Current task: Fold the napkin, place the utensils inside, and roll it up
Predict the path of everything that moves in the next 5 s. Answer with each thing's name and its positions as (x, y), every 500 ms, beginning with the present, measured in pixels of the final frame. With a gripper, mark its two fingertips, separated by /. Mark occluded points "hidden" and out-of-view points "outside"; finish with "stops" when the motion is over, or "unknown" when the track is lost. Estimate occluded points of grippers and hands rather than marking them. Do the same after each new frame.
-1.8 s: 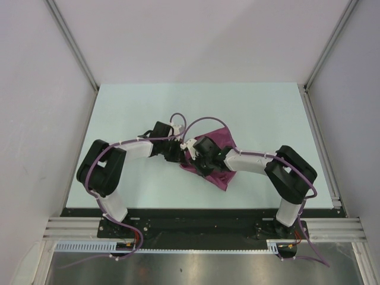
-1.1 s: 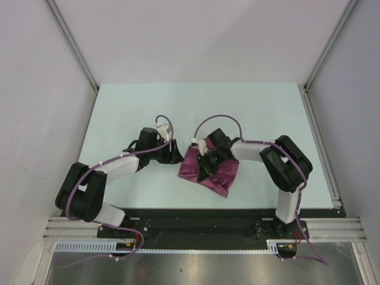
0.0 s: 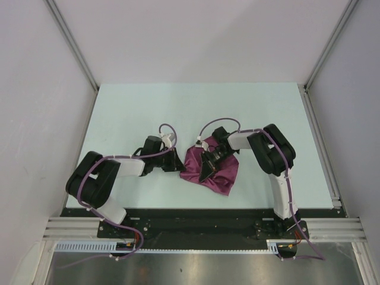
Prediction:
robot's left gripper: (185, 169)/(186, 169) (185, 170)/(185, 170) (186, 170)/(186, 170) (186, 169)/(186, 169) (186, 169)/(186, 169) (174, 162)/(185, 161) (173, 171)/(183, 172) (178, 170)/(188, 173) (183, 173)/(192, 177) (183, 176)/(189, 178) (185, 177)/(186, 177)

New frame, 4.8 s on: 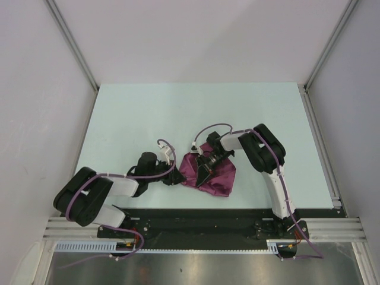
magenta cloth napkin: (210, 170) (209, 169) (209, 169) (209, 169) (207, 170) (207, 171) (209, 172) (209, 172) (209, 172) (210, 174) (211, 178)
robot's left gripper: (185, 178)/(186, 178) (186, 176)/(186, 176) (187, 176)/(187, 176) (187, 176)/(187, 176) (186, 176)/(186, 176) (187, 175)/(187, 175) (187, 175)/(187, 175) (187, 175)/(188, 175) (186, 175)/(188, 175) (171, 166)/(180, 165) (172, 173)/(182, 172)
robot's right gripper: (197, 186)/(197, 186) (198, 173)/(203, 174) (210, 182)/(220, 176) (215, 193)/(226, 187) (217, 198)/(222, 196) (215, 196)/(223, 195) (200, 181)/(210, 173) (193, 189)/(201, 178) (197, 185)/(199, 183) (198, 191)/(199, 190) (198, 191)/(198, 190)

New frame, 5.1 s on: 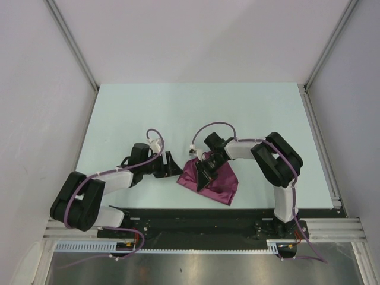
robot's left gripper: (173, 173)/(183, 172) (184, 174)/(190, 173) (187, 176)/(187, 176) (188, 176)/(188, 176) (188, 176)/(188, 176) (180, 171)/(187, 169) (172, 171)/(180, 170) (179, 179)/(184, 180) (180, 183)/(184, 184) stops
robot's right gripper: (198, 190)/(198, 190) (198, 189)/(199, 189) (196, 180)/(203, 177) (196, 195)/(204, 182) (197, 192)/(202, 183) (196, 191)/(197, 189) (195, 196)/(195, 195) (196, 194)/(197, 193) (196, 193)/(197, 193) (194, 190)/(197, 190) (194, 183)/(201, 174)

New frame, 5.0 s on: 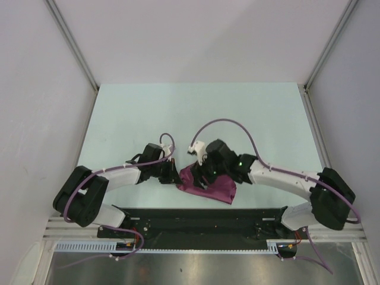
robot's left gripper: (182, 183)/(182, 183) (183, 182)/(183, 182) (181, 179)/(184, 179) (174, 163)/(180, 163) (179, 173)/(185, 173) (183, 178)/(186, 178) (185, 178)/(185, 178) (186, 177)/(186, 177) (187, 176)/(187, 176) (187, 176)/(187, 176) (183, 173)/(186, 172)
robot's right gripper: (194, 183)/(201, 174) (199, 196)/(205, 186) (199, 193)/(201, 189) (196, 194)/(198, 193) (200, 192)/(200, 192) (200, 192)/(201, 192) (199, 189)/(203, 190) (201, 172)/(209, 165) (197, 192)/(205, 180) (197, 195)/(204, 184) (198, 189)/(201, 185)

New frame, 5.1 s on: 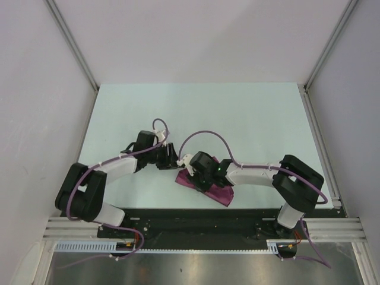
robot's left gripper: (177, 167)/(183, 166) (165, 164)/(175, 163) (173, 173)/(182, 172) (182, 176)/(184, 176) (185, 175)/(185, 175) (185, 174)/(185, 174) (185, 174)/(185, 174) (185, 174)/(185, 174) (179, 168)/(186, 166) (178, 167)/(185, 166) (180, 171)/(187, 171)
robot's right gripper: (197, 190)/(199, 187) (195, 192)/(196, 190) (197, 191)/(198, 190) (198, 190)/(198, 190) (198, 185)/(203, 182) (198, 169)/(208, 160) (196, 184)/(205, 173) (196, 193)/(204, 183) (197, 190)/(200, 187) stops

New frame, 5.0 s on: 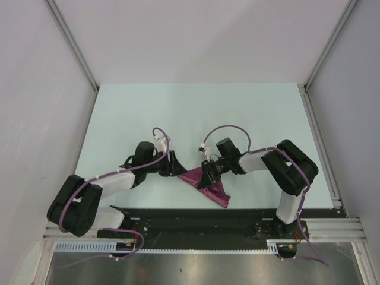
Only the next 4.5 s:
robot's left gripper: (180, 171)/(187, 171) (182, 174)/(186, 174) (185, 174)/(185, 174) (186, 174)/(186, 174) (188, 174)/(188, 174) (188, 173)/(188, 173) (172, 157)/(180, 155) (170, 166)/(178, 165) (177, 172)/(184, 173) (183, 177)/(183, 177)
robot's right gripper: (198, 188)/(199, 187) (198, 188)/(199, 187) (198, 187)/(202, 185) (197, 183)/(204, 175) (200, 192)/(207, 182) (198, 186)/(202, 181) (194, 190)/(195, 188) (195, 192)/(196, 192) (197, 191)/(198, 191) (197, 189)/(199, 188)

